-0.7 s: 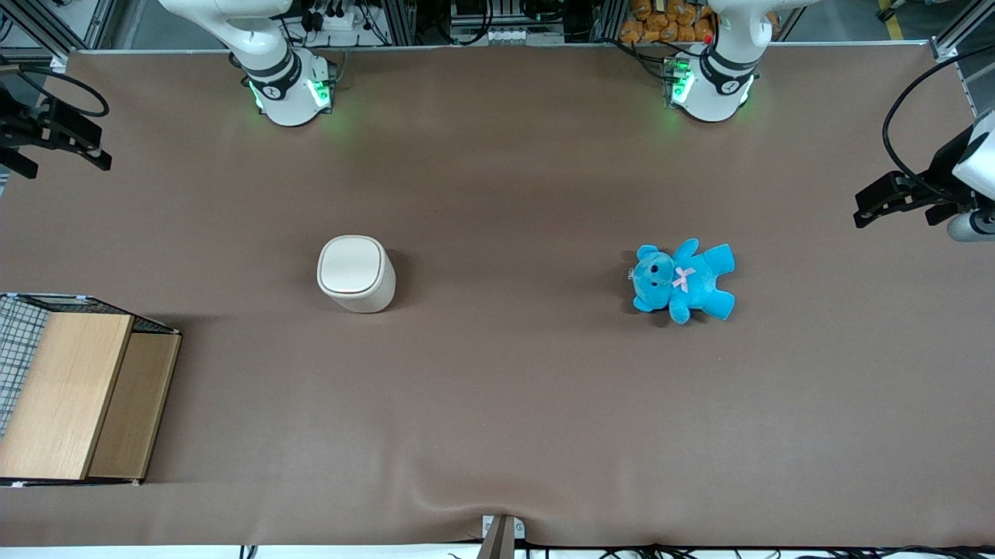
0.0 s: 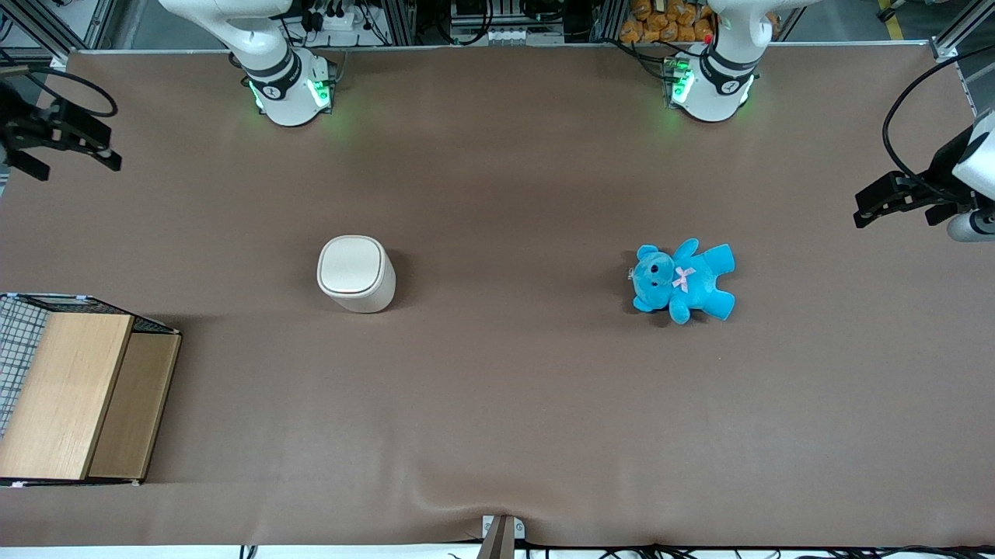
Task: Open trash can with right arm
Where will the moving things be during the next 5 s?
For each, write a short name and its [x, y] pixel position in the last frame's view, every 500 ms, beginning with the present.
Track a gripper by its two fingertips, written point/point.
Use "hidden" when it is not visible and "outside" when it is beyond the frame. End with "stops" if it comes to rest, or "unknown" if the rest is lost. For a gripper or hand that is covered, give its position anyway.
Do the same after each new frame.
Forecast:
gripper: [54, 176]/[121, 167] [181, 202]/[233, 195] [275, 244]/[302, 243] [294, 248]/[314, 248] [307, 255]/[324, 255] [317, 262]/[326, 262] [324, 262]/[327, 262] [327, 264]/[328, 264] [313, 256]/[322, 256] [272, 246]/[297, 247] [135, 229]/[200, 223]

